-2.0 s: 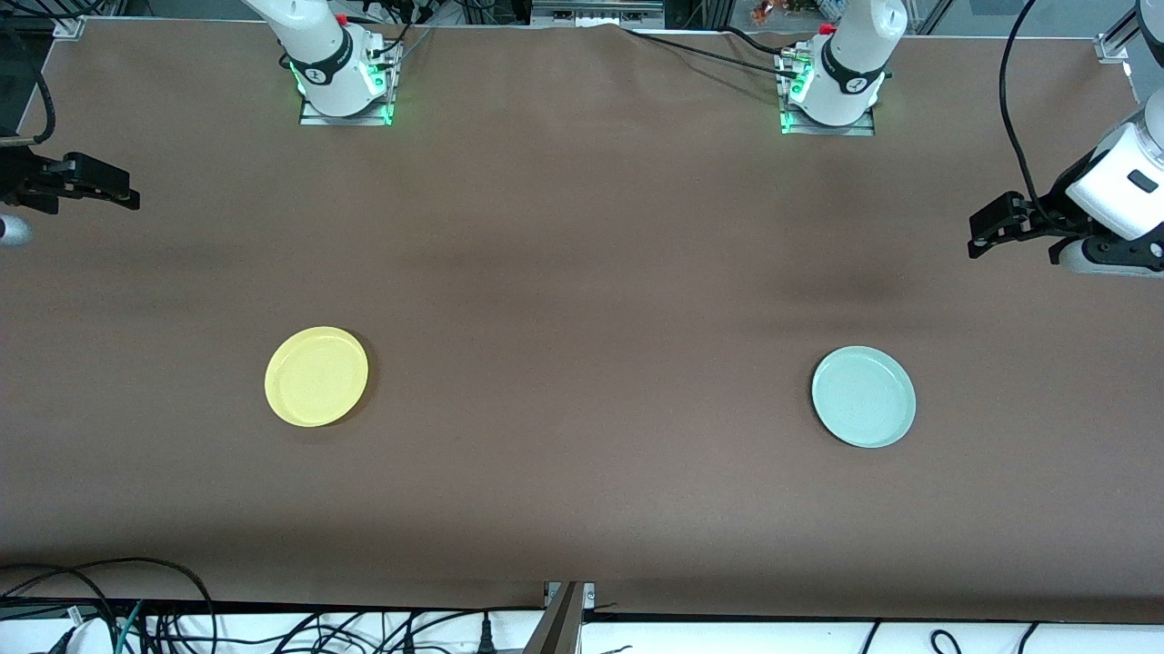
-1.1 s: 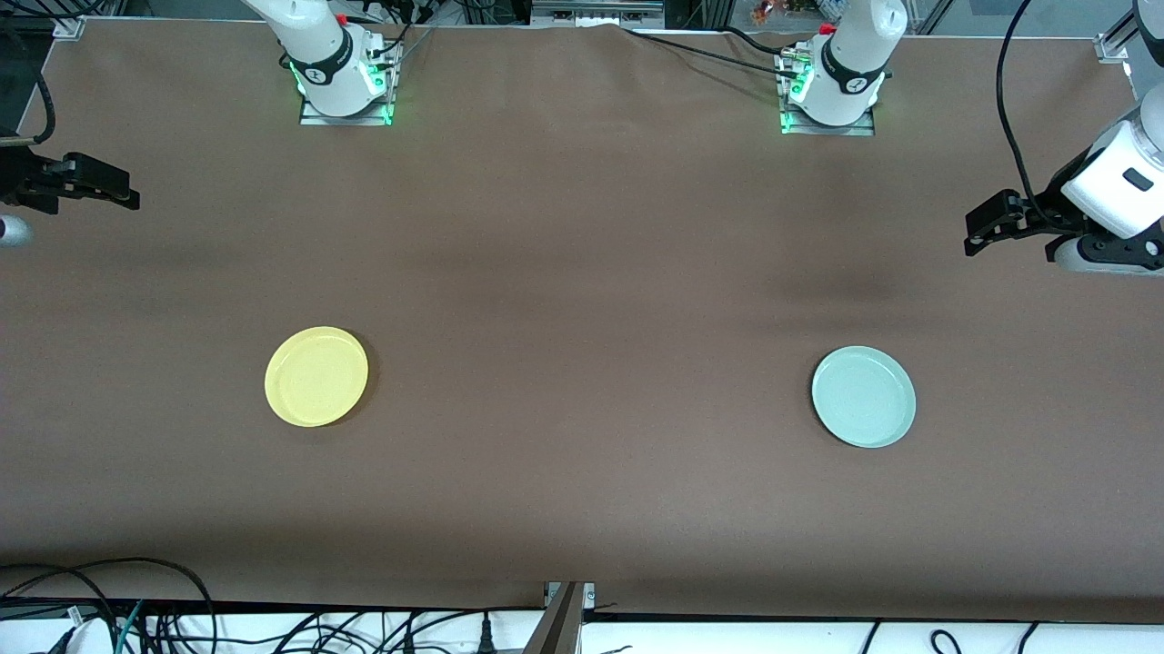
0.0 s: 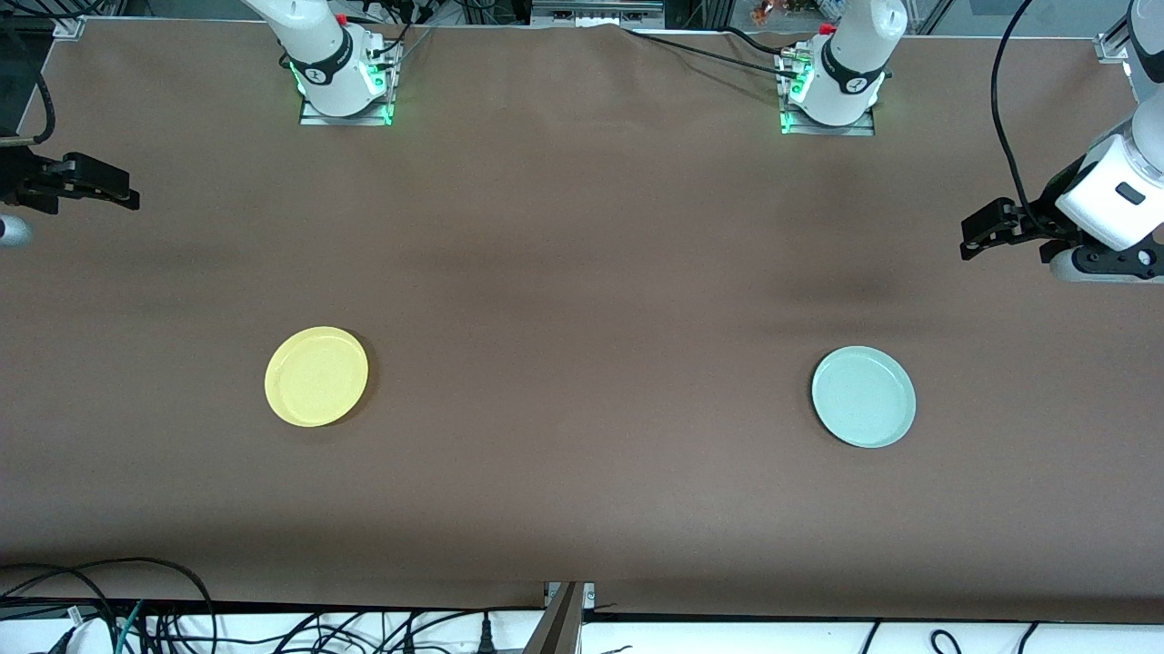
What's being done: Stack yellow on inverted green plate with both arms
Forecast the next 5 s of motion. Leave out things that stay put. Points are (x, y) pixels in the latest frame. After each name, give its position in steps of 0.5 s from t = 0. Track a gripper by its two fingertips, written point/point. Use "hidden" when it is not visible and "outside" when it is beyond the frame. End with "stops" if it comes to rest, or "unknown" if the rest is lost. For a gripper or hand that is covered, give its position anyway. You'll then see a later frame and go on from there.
robot's left gripper: (965, 252)/(1038, 254) (965, 252)/(1037, 252) (962, 250)/(1034, 251) (960, 251)/(1032, 252) (959, 251)/(1030, 252) (959, 251)/(1030, 252) (958, 251)/(1029, 252) (958, 251)/(1030, 253) (958, 252)/(1030, 254) (958, 265)/(1030, 267) (942, 293)/(1010, 293)

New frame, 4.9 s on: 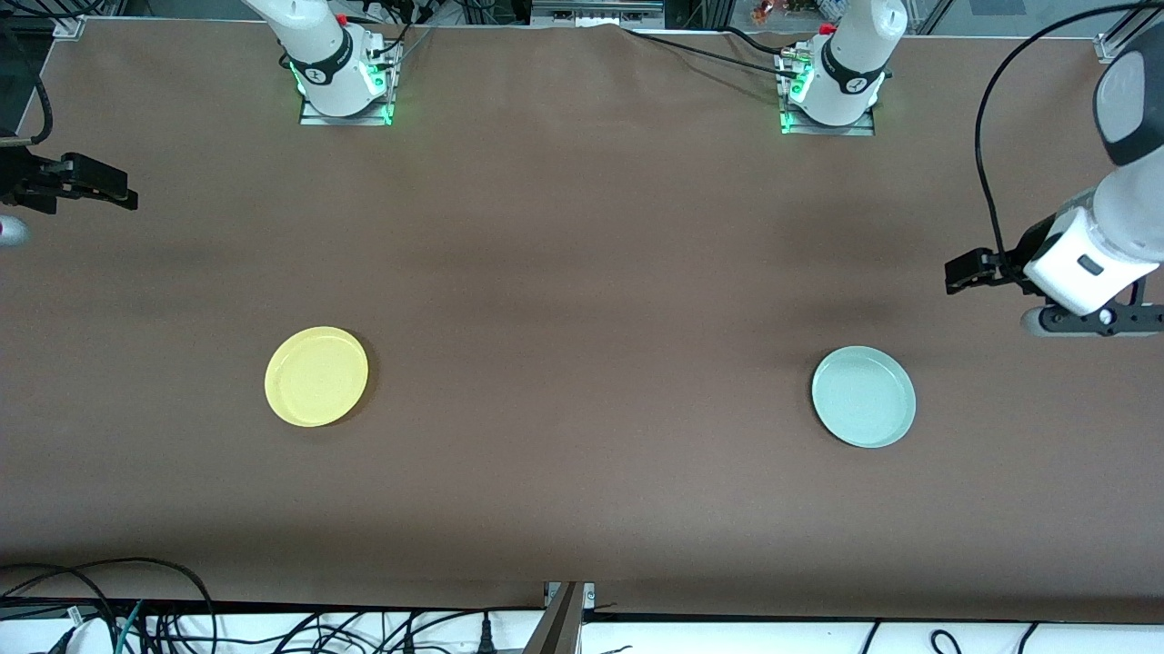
robot's left gripper: (949, 287)/(1018, 287) (903, 357)/(962, 356) (908, 397)/(959, 395) (895, 393)/(944, 391) (903, 393)/(933, 393) (903, 393)/(926, 393) (902, 392)/(923, 392) (902, 392)/(920, 393) (906, 393)/(913, 393) (910, 399)/(912, 399) (935, 417)/(937, 417)

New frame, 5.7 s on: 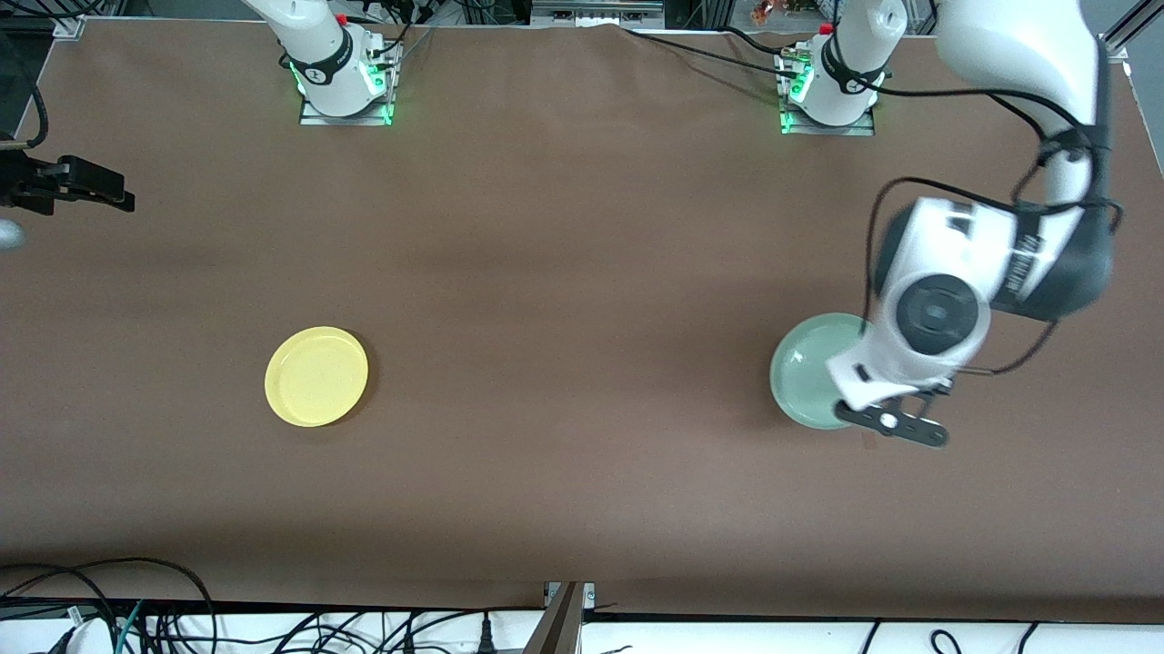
yellow plate: (316, 376) (316, 376) (316, 376) (316, 376) (316, 376) (316, 376) (316, 376) (332, 373) (350, 370) (440, 359) (571, 327)
pale green plate: (827, 371) (730, 336) (690, 329) (665, 329) (651, 318) (636, 304) (618, 302) (616, 305) stops
robot's left gripper: (886, 379)/(888, 380) (767, 326)/(769, 326) (691, 313)/(692, 313) (677, 311)/(678, 311) (656, 290)/(657, 290) (632, 278)/(640, 272) (596, 269)/(621, 251) (531, 277)/(572, 262) (532, 333)/(578, 312) (624, 385)/(673, 353) (783, 362)/(847, 343)
robot's right gripper: (55, 207)/(129, 204) (68, 222)/(140, 219) (113, 283)/(176, 282) (180, 352)/(229, 354) (222, 376)/(267, 379) (251, 369)/(293, 370) (269, 366)/(288, 366) (278, 366)/(278, 366) (270, 375)/(271, 375) (382, 356)/(383, 356) (539, 306)/(540, 306)

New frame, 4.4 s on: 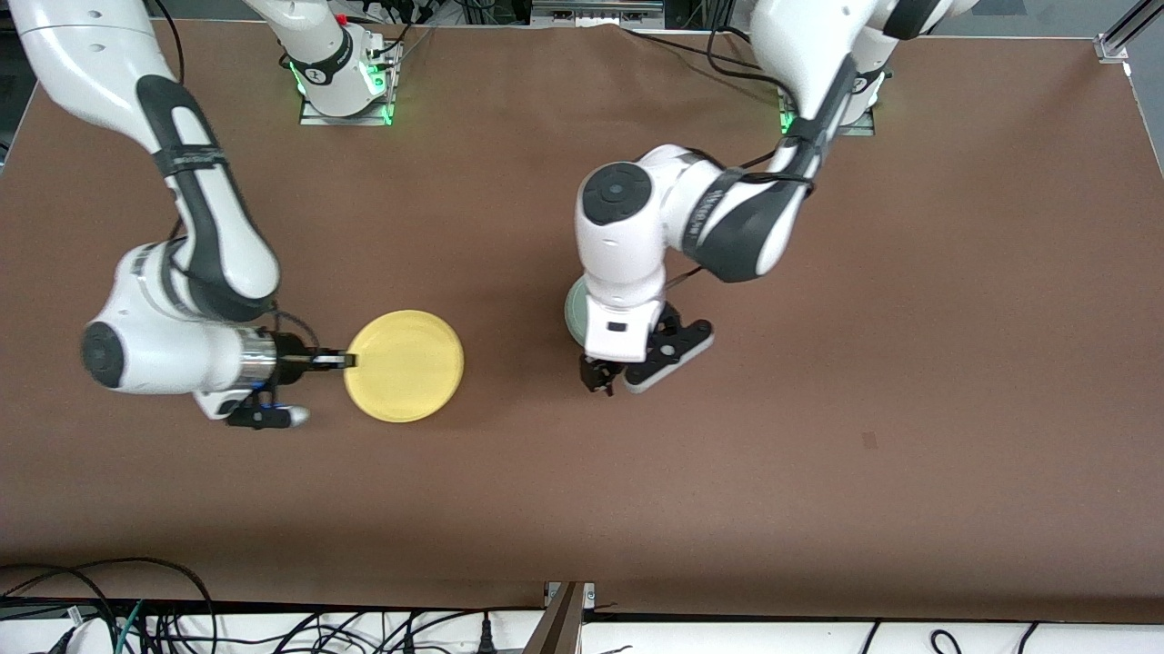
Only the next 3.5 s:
yellow plate: (404, 365) (554, 336) (624, 300) (620, 298) stops
robot's left gripper: (605, 388)/(652, 356) (750, 376)/(810, 354) (877, 303)/(950, 299) (969, 280)/(1044, 285) (963, 227)/(1034, 234) (953, 226)/(1026, 236) (1004, 231)/(1085, 238) (985, 248)/(1065, 257)
robot's right gripper: (348, 362)/(348, 362) (510, 320)/(511, 320) (579, 284)/(580, 284) (574, 278)/(575, 278) (565, 284)/(575, 285) (472, 311)/(520, 318) (317, 327)/(376, 326) (182, 293)/(249, 290)

